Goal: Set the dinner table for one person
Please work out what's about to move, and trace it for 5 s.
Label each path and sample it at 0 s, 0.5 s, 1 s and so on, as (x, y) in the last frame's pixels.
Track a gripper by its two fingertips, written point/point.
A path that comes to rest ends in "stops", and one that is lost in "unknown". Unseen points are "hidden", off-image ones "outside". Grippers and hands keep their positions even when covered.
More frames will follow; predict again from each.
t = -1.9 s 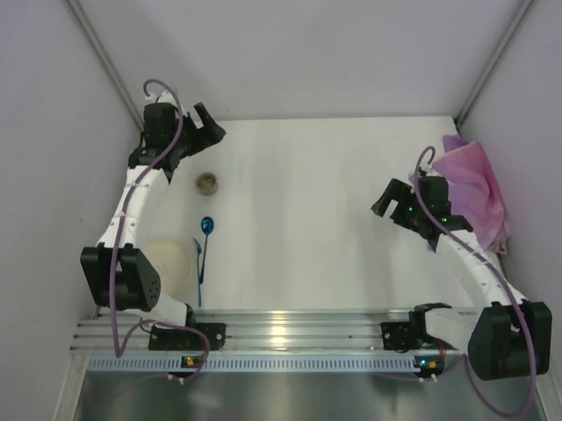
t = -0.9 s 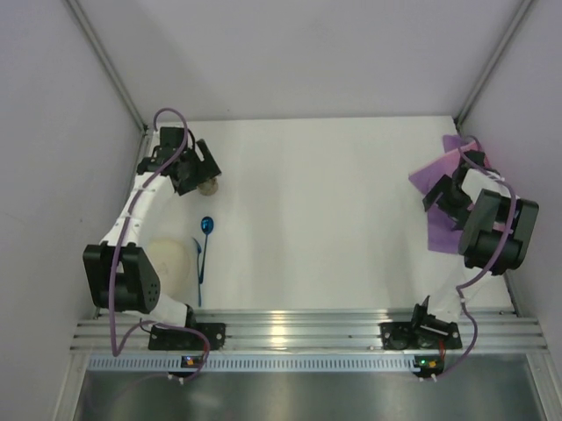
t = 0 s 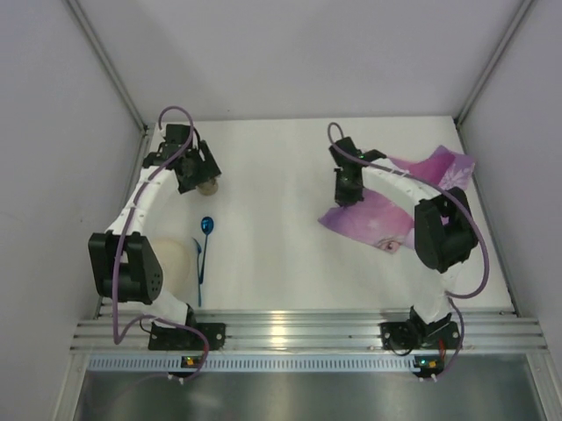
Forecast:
purple printed placemat: (400, 203) (340, 218) (340, 218) (340, 218) (338, 217) (326, 217) (320, 219) stops
small beige cup: (206, 183) (206, 183) (206, 183) (206, 183) (206, 183) (206, 183) hidden (206, 183) (209, 178) (213, 170) (223, 161)
robot's left gripper: (195, 186)/(217, 175) (214, 182)/(239, 173) (270, 203)/(292, 201) (289, 197)/(292, 196) (291, 198)/(291, 198) (236, 194)/(236, 194) (222, 203)/(231, 201) (187, 179)/(207, 170) (183, 189)/(198, 182) (196, 191)/(200, 189) (214, 166)/(215, 166)
robot's right gripper: (344, 205)/(344, 205) (294, 222)/(324, 220) (387, 224)/(416, 237) (398, 224)/(425, 240) (389, 214)/(389, 214) (407, 219)/(408, 219) (395, 213)/(422, 223) (381, 193)/(411, 202) (380, 205)/(410, 215) stops

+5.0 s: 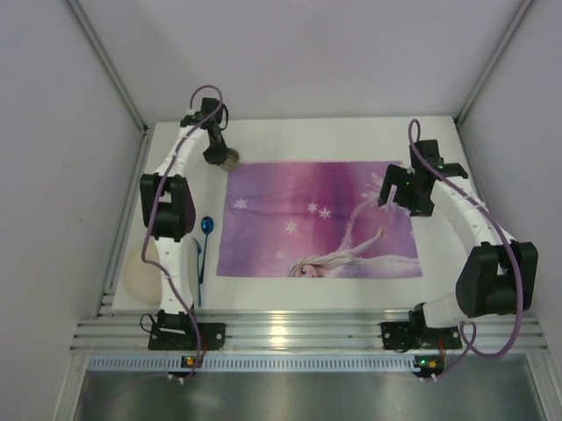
small beige cup: (228, 160) (330, 190) (323, 209) (324, 208) (331, 200) (366, 183) (386, 178) stops
blue spoon: (205, 244) hidden hidden (205, 244) (205, 244) (205, 244) (205, 244) (205, 244) (205, 243) (205, 239) (259, 220)
robot's left gripper: (221, 164)/(221, 164) (322, 193)/(322, 193) (309, 208)/(328, 212) (241, 183)/(262, 179) (201, 216)/(222, 210) (204, 217)/(224, 212) (200, 226)/(220, 221) (195, 236)/(209, 234) (203, 237)/(208, 236) (205, 237)/(205, 237) (237, 189)/(237, 189)
robot's right gripper: (381, 204)/(410, 213) (386, 211)/(416, 220) (361, 213)/(388, 221) (328, 203)/(352, 208) (339, 202)/(339, 202) (383, 183)/(384, 184) (386, 180)/(402, 184) (394, 180)/(417, 188) (395, 195)/(419, 203) (407, 189)/(429, 198) (405, 185)/(435, 198)

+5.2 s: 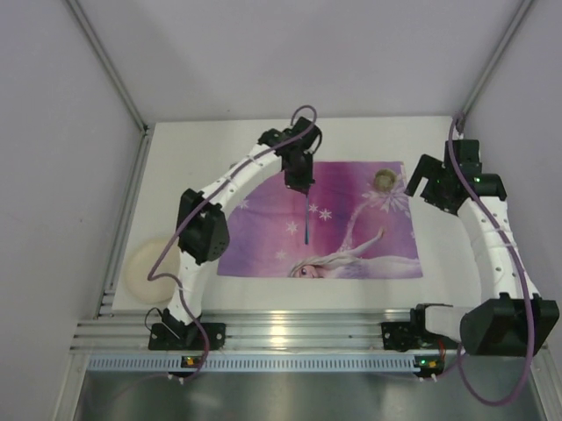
blue spoon: (306, 204) (370, 217) (372, 222) stops
cream plate: (158, 270) (158, 270) (158, 270) (158, 270) (158, 270) (152, 269) (171, 239) (239, 208) (310, 223) (320, 223) (320, 223)
robot's left gripper: (306, 192)/(306, 192) (370, 208)/(370, 208) (367, 214)/(384, 211) (214, 200)/(232, 191) (171, 248)/(189, 240) (177, 254)/(185, 251) (178, 247)/(178, 247) (298, 196)/(298, 196) (338, 225)/(338, 225) (316, 225)/(339, 229) (188, 245)/(207, 238)
robot's right gripper: (409, 193)/(441, 206) (416, 221)/(450, 236) (417, 227)/(451, 241) (402, 222)/(434, 236) (389, 220)/(420, 231) (391, 219)/(423, 230) (393, 220)/(425, 230) (399, 216)/(431, 227) (407, 221)/(441, 233) (406, 226)/(440, 238) (401, 228)/(434, 240)

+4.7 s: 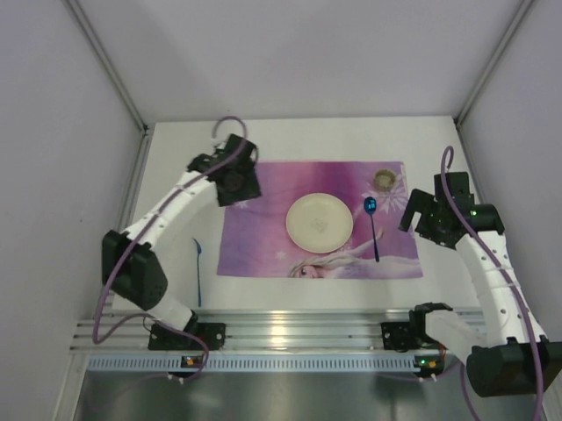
blue fork: (198, 269) (198, 269) (199, 265) (201, 243) (221, 232) (242, 228) stops
robot's left gripper: (234, 204)/(255, 198) (187, 255)/(205, 248) (193, 256)/(203, 254) (195, 244)/(195, 244) (235, 199)/(235, 199) (242, 213)/(243, 213) (233, 201)/(256, 203) (183, 215)/(209, 211) (185, 211)/(209, 209) (183, 208)/(211, 205) (184, 208)/(211, 205)
robot's right gripper: (404, 228)/(437, 240) (400, 227)/(433, 239) (399, 228)/(432, 239) (399, 226)/(432, 238) (398, 224)/(431, 236) (399, 224)/(432, 235) (399, 224)/(431, 235) (393, 213)/(424, 226) (395, 213)/(425, 226) (389, 217)/(420, 217) (386, 207)/(416, 204)

